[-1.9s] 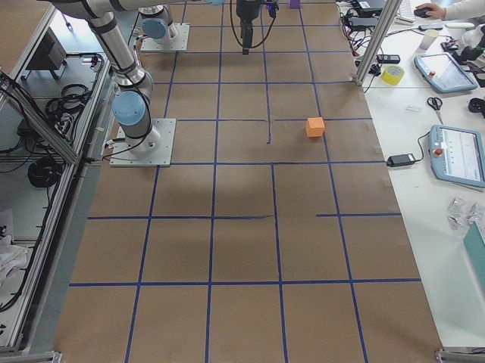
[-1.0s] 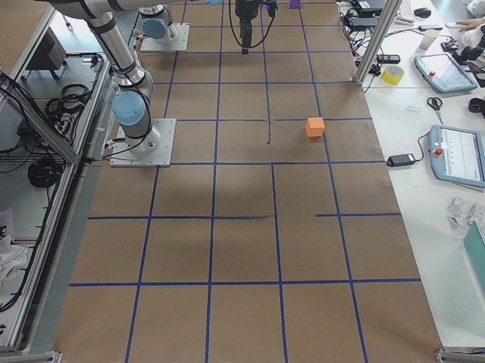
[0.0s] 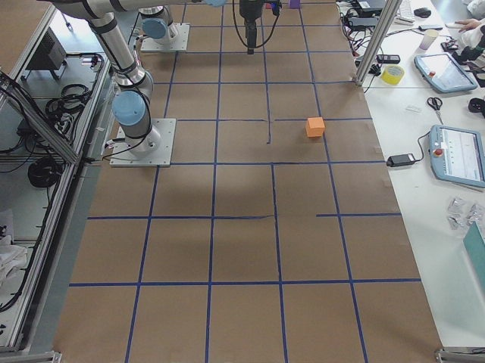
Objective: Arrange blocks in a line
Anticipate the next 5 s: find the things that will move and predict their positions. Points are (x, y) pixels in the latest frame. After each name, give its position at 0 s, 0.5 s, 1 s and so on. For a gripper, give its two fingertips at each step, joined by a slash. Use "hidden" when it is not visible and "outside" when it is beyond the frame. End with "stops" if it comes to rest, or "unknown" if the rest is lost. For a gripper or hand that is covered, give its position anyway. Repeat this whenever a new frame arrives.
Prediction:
orange block: (315, 127) (315, 127) (315, 127) (315, 127) (315, 127) (315, 127) (315, 127) (315, 127) (316, 125) (314, 97) (300, 77)
robot's right gripper: (249, 39)/(250, 54) (262, 48)/(264, 63) (279, 64)/(281, 79) (299, 82)/(302, 97) (312, 107)/(316, 122) (315, 116)/(319, 131) (316, 118)/(320, 133) (314, 121)/(318, 136) (317, 123)/(319, 132) (316, 97)/(318, 106) (301, 70)/(304, 78)

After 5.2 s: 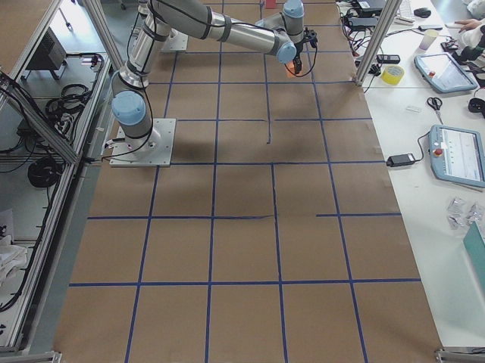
robot's left gripper: outside outside outside outside outside (285, 5)/(287, 15) (291, 30)/(293, 41) (290, 51)/(291, 62) (287, 62)/(288, 73) (286, 66)/(287, 77) (288, 67)/(289, 74)
robot's right gripper: (294, 66)/(296, 73) (287, 66)/(289, 73) (287, 67)/(287, 75) (285, 65)/(286, 77) (285, 57)/(286, 70) (285, 53)/(286, 66) (276, 51)/(280, 66) (268, 48)/(272, 63) (266, 45)/(271, 61) (260, 48)/(262, 63) (258, 44)/(259, 59)

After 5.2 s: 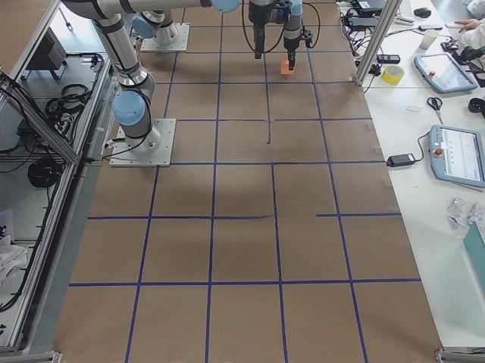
orange block: (288, 66) (292, 42) (295, 20) hidden hidden hidden hidden (283, 2) stops
robot's left gripper: (291, 62)/(291, 68) (299, 38)/(302, 44) (295, 19)/(297, 24) (290, 1)/(291, 6) outside outside outside outside outside outside/(285, 3) (284, 0)/(285, 5)

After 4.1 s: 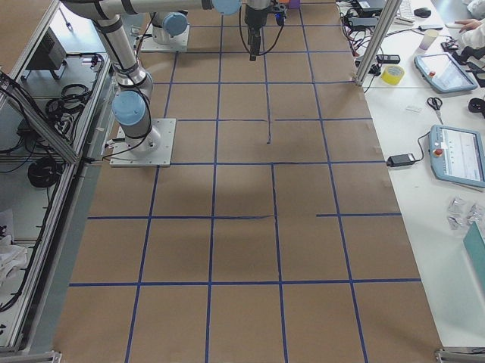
robot's left gripper: outside outside/(285, 3) (284, 1)/(285, 5) (283, 0)/(284, 4) (282, 1)/(283, 5) (282, 1)/(283, 5) (282, 1)/(283, 6) outside/(285, 0) outside outside outside

